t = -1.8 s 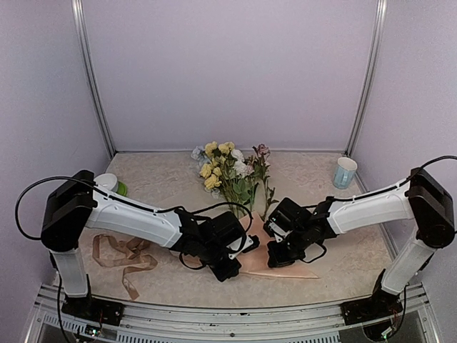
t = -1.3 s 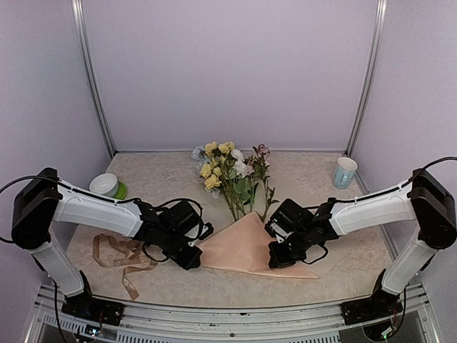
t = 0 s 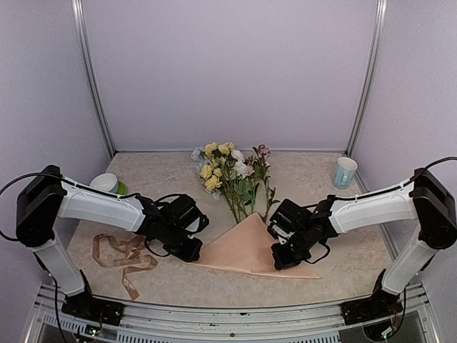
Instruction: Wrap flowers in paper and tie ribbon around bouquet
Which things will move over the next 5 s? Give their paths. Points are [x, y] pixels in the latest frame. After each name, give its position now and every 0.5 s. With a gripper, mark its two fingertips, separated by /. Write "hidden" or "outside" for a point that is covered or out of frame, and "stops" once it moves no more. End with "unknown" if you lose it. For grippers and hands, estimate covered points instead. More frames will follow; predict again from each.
robot's left gripper: [196, 258]/[198, 258] [195, 258]/[197, 259] [195, 259]/[197, 259] [195, 259]/[197, 259] [195, 258]/[197, 259] [194, 258]/[196, 259] [194, 258]/[196, 259] [191, 258]/[194, 260] [224, 250]/[229, 254] [222, 254]/[226, 258] [222, 254]/[226, 258]
robot's right gripper: [276, 267]/[276, 267] [229, 266]/[229, 266] [240, 271]/[240, 271] [268, 277]/[268, 277] [292, 277]/[292, 277] [318, 279]/[318, 279] [315, 251]/[315, 251] [272, 268]/[272, 268] [270, 266]/[278, 263] [292, 263]/[323, 264] [310, 279]/[328, 293]

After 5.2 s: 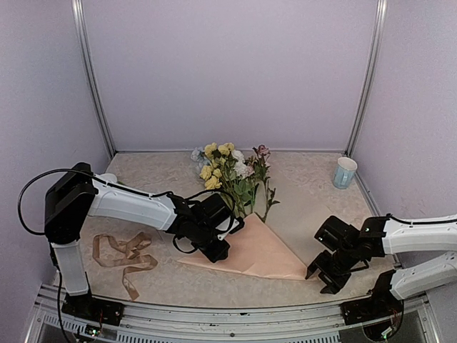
peach wrapping paper: [254, 234] [254, 234] [253, 233] [247, 232] [232, 220] [227, 217] [222, 215] [222, 213] [223, 214] stops
bunch of artificial flowers: [234, 177] [234, 177] [231, 177] [230, 177] [230, 177] [228, 177] [224, 176] stops
robot's left gripper: [222, 254]/[226, 258] [222, 255]/[226, 258] [231, 248]/[236, 253] [252, 247]/[259, 252] [250, 245]/[256, 250] [249, 245]/[255, 248] [241, 241]/[248, 244] [212, 198]/[223, 198] [191, 208]/[199, 204] [204, 220]/[214, 214] [220, 226]/[227, 218]
robot's right gripper: [307, 276]/[321, 290] [306, 275]/[308, 277] [310, 267]/[310, 267] [306, 254]/[306, 254] [264, 236]/[264, 236] [246, 230]/[246, 230] [230, 246]/[230, 246] stops

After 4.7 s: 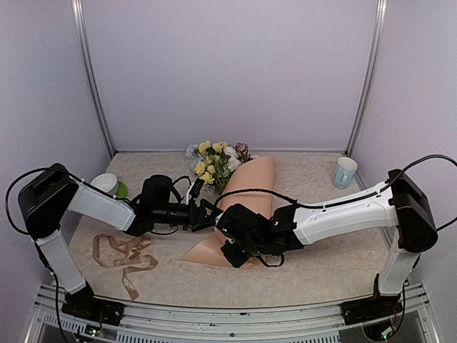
robot's left gripper: [217, 222]/[225, 216] [215, 234]/[222, 225] [222, 225]/[224, 223] [215, 227]/[215, 227] [212, 232]/[212, 232] [209, 233]/[209, 233] [209, 233]/[209, 233] [209, 234]/[209, 234] [214, 228]/[214, 228] [213, 234]/[213, 234] [211, 234]/[211, 234]
robot's right gripper: [229, 248]/[229, 248] [229, 248]/[229, 248] [229, 248]/[229, 248] [218, 258]/[231, 245] [238, 245]/[240, 244] [251, 272]/[251, 272] [258, 258]/[275, 259] [255, 262]/[256, 262] [258, 263]/[261, 263] [240, 232]/[242, 231] [222, 258]/[222, 258]

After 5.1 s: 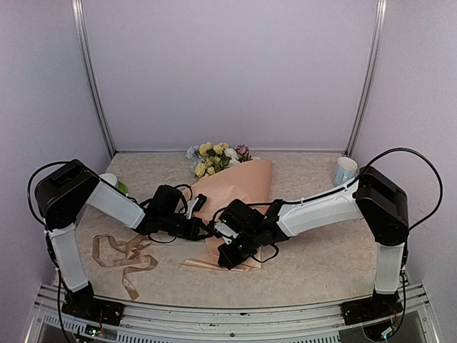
robot's left gripper: [211, 234]/[211, 234] [211, 235]/[211, 235] [210, 234]/[210, 234] [210, 234]/[210, 234] [188, 210]/[197, 211] [214, 260]/[216, 261] [190, 264]/[191, 265] [171, 266]/[180, 267] [174, 272]/[192, 265] [187, 270]/[200, 259] [191, 275]/[205, 256]
robot's right gripper: [221, 264]/[221, 264] [208, 251]/[208, 251] [215, 272]/[215, 272] [244, 260]/[244, 260] [243, 260]/[243, 260] stops

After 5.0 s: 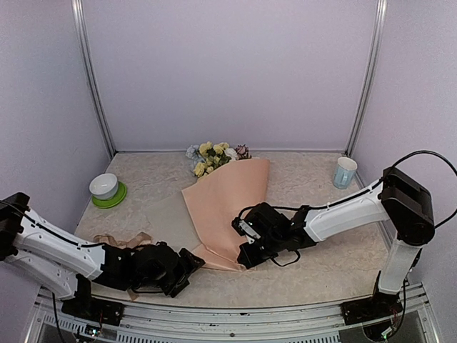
robot's left gripper: [189, 280]/[204, 260] [193, 270]/[203, 256] [191, 259]/[194, 256] [197, 241]/[197, 241] [209, 232]/[209, 232] [190, 246]/[190, 246] [178, 263]/[189, 251] [193, 268]/[201, 256] [184, 265]/[188, 258] [181, 258]/[182, 258] [191, 238]/[191, 238]
robot's right gripper: [239, 262]/[239, 262] [239, 262]/[239, 262] [239, 262]/[239, 262] [237, 263]/[237, 263] [233, 265]/[233, 265] [218, 254]/[219, 253] [218, 257]/[219, 257] [218, 257]/[219, 257] [215, 259]/[216, 258] [211, 258]/[212, 258] [209, 258]/[209, 258]

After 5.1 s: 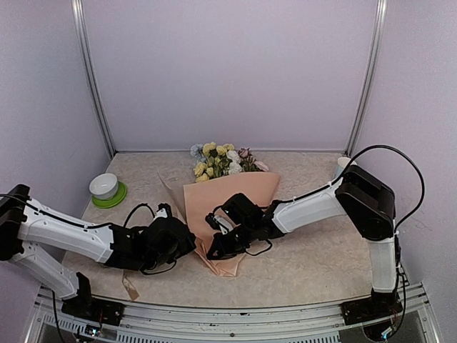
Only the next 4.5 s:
peach wrapping paper: [224, 214] [226, 209] [230, 212] [233, 215] [235, 219] [237, 221] [239, 223] [241, 224] stops
robot's left gripper: [193, 236]/[193, 236] [222, 233]/[222, 233] [226, 241]/[226, 241] [239, 255]/[239, 255] [248, 264]/[248, 264] [248, 264]/[248, 264] [248, 264]/[248, 264] [253, 251]/[258, 269] [252, 242]/[254, 246] [259, 261]/[261, 270]
robot's right gripper: [209, 258]/[209, 258] [218, 254]/[218, 254] [246, 220]/[258, 224] [249, 226]/[260, 229] [257, 214]/[272, 219] [250, 197]/[265, 199] [251, 209]/[251, 209] [259, 213]/[259, 213] [260, 217]/[260, 217] [260, 218]/[260, 218]

